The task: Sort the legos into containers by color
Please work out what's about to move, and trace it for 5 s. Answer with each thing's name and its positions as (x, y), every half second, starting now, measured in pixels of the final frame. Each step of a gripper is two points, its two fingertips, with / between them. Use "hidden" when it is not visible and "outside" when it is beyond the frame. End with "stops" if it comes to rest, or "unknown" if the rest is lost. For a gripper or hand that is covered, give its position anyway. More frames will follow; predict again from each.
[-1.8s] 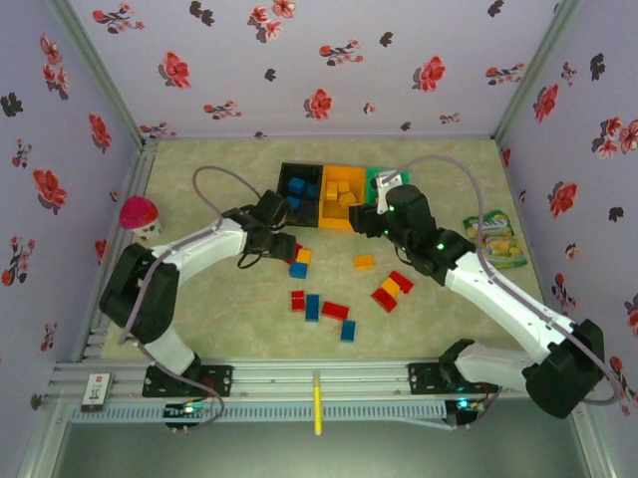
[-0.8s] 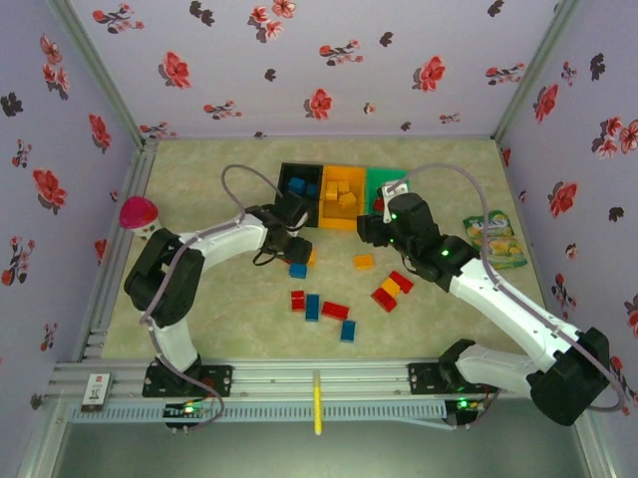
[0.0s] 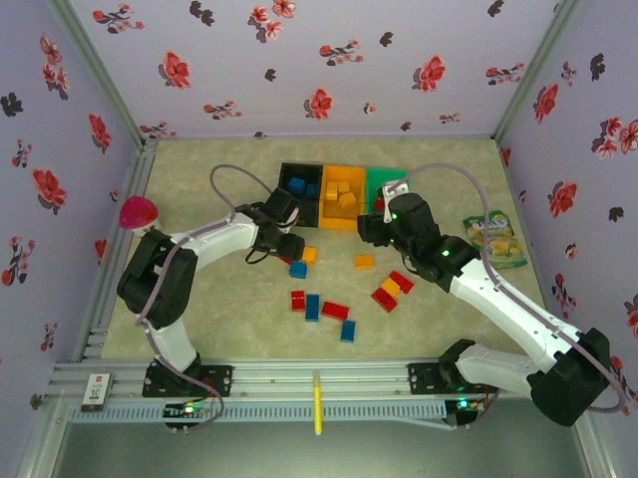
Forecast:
red lego brick: (289, 256) (289, 256) (289, 255) (289, 255) hidden hidden hidden (383, 207) (382, 205) stops
robot's left gripper: (275, 247)/(296, 252) (279, 249)/(298, 253) (282, 252)/(297, 256) (284, 251)/(294, 253) (291, 226)/(300, 228) (333, 196)/(342, 200) (378, 187)/(387, 190) (383, 186)/(401, 192) (364, 178)/(383, 187) (321, 205)/(342, 215) (315, 203)/(337, 213)
robot's right gripper: (365, 217)/(387, 213) (365, 217)/(387, 213) (366, 218)/(388, 214) (370, 220)/(391, 216) (374, 220)/(396, 217) (393, 226)/(417, 226) (406, 235)/(429, 236) (409, 239)/(432, 240) (407, 258)/(431, 259) (405, 279)/(428, 283) (400, 281)/(421, 285)

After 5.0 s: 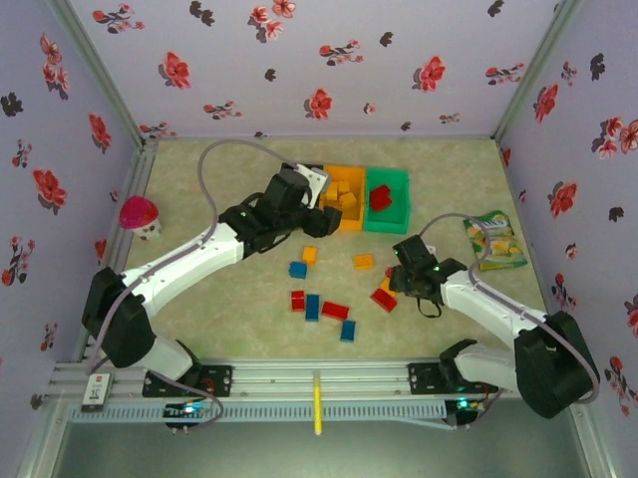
red lego brick: (397, 278) hidden hidden hidden (429, 263) (429, 263) (430, 264) (431, 264) hidden hidden (392, 194)
robot's left gripper: (315, 203)/(337, 213) (315, 203)/(337, 213) (314, 203)/(337, 213) (312, 204)/(334, 214) (310, 204)/(332, 214) (310, 205)/(332, 215) (309, 205)/(332, 215) (309, 205)/(332, 215) (310, 205)/(332, 215) (304, 210)/(326, 220) (298, 215)/(321, 225)
robot's right gripper: (399, 281)/(420, 285) (389, 278)/(410, 282) (392, 275)/(409, 278) (390, 265)/(400, 267) (406, 245)/(430, 250) (417, 257)/(442, 259) (419, 264)/(441, 264) (424, 262)/(431, 262) (415, 227)/(423, 228) (392, 196)/(399, 197) (390, 182)/(397, 182)

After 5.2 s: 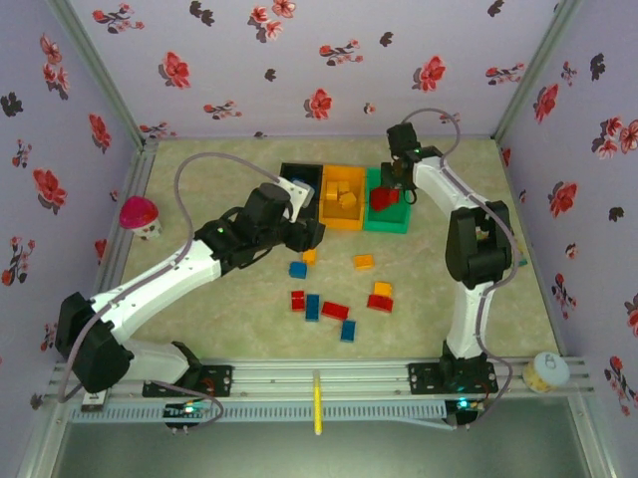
square blue lego brick: (298, 270) (298, 270) hidden (298, 270) hidden hidden hidden hidden hidden (306, 200) (306, 200)
robot's left gripper: (297, 216)/(320, 226) (292, 225)/(316, 234) (277, 277)/(301, 279) (284, 270)/(311, 274) (285, 267)/(307, 272) (290, 265)/(303, 268) (281, 244)/(294, 247) (278, 187)/(292, 189) (282, 181)/(304, 185) (260, 190)/(286, 193) (245, 217)/(272, 218)
robot's right gripper: (389, 182)/(403, 182) (391, 187)/(408, 187) (383, 210)/(401, 210) (380, 230)/(400, 231) (382, 229)/(403, 230) (384, 228)/(404, 230) (386, 233)/(406, 235) (381, 246)/(400, 247) (371, 254)/(390, 254) (360, 260)/(380, 258) (354, 258)/(375, 256)

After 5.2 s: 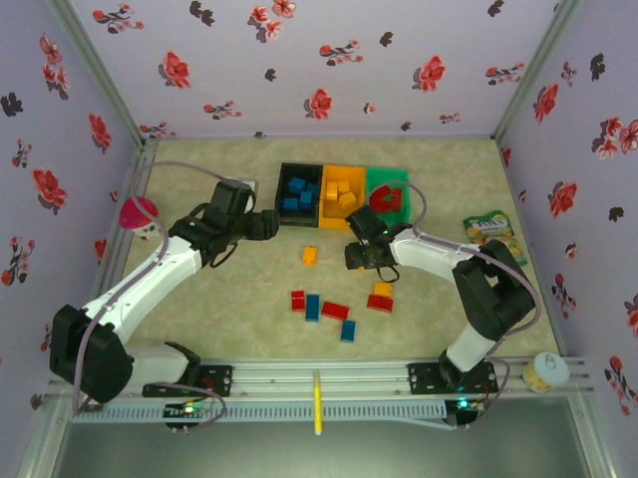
yellow lego brick: (364, 262) hidden hidden hidden (337, 212) stops
robot's left gripper: (244, 218)/(271, 218) (243, 220)/(271, 221) (247, 222)/(274, 223) (254, 225)/(280, 227) (259, 229)/(285, 232) (283, 241)/(308, 247) (300, 248)/(323, 254) (303, 251)/(319, 256) (305, 251)/(314, 254) (320, 208)/(330, 212) (332, 184)/(345, 188)
robot's right gripper: (354, 259)/(374, 257) (356, 261)/(370, 259) (342, 219)/(356, 217) (333, 195)/(347, 192) (329, 192)/(347, 189) (345, 199)/(364, 195) (372, 218)/(394, 216) (374, 225)/(395, 223) (375, 225)/(396, 224) (384, 234)/(406, 233) (383, 254)/(404, 254)

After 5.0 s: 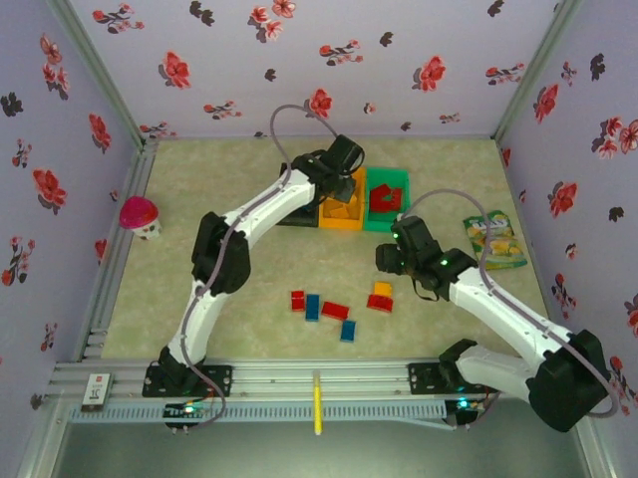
red lego brick: (335, 311) (335, 311) hidden hidden hidden hidden hidden (356, 240) (385, 199) stops
robot's left gripper: (333, 184)/(344, 188) (318, 183)/(338, 192) (290, 202)/(313, 211) (260, 226)/(284, 231) (253, 223)/(277, 228) (250, 223)/(275, 227) (248, 222)/(273, 226) (246, 223)/(271, 226) (256, 228)/(281, 232) (305, 244)/(330, 255) (352, 274)/(376, 288)
robot's right gripper: (383, 254)/(404, 254) (383, 255)/(404, 255) (363, 266)/(383, 262) (324, 298)/(341, 285) (331, 317)/(346, 302) (330, 320)/(344, 306) (336, 301)/(343, 294) (355, 221)/(364, 217) (383, 189)/(398, 187) (385, 194)/(407, 194) (418, 218)/(441, 227)

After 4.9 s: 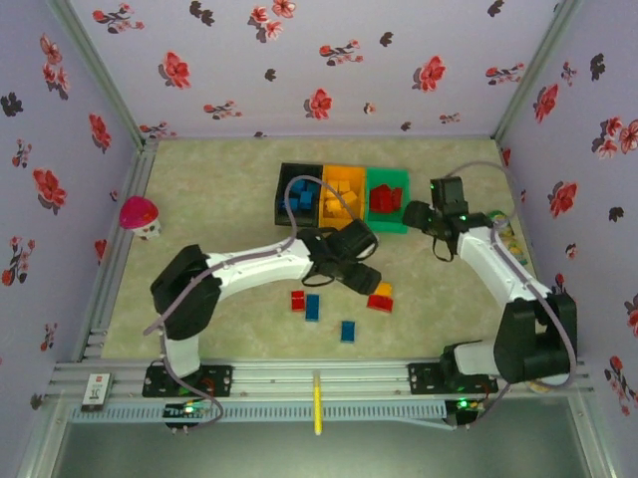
square yellow lego brick: (383, 289) hidden hidden hidden hidden hidden hidden (351, 207) stops
robot's left gripper: (348, 268)/(372, 282) (372, 277)/(396, 290) (373, 287)/(393, 297) (377, 285)/(390, 291) (361, 252)/(373, 258) (345, 195)/(358, 201) (338, 183)/(359, 192) (318, 176)/(341, 186) (297, 199)/(321, 208) stops
robot's right gripper: (411, 214)/(435, 222) (426, 221)/(449, 231) (428, 222)/(451, 233) (428, 223)/(452, 234) (429, 223)/(452, 233) (420, 224)/(441, 232) (396, 239)/(418, 243) (388, 271)/(411, 274) (373, 302)/(397, 303) (378, 315)/(404, 314) (377, 306)/(404, 305)

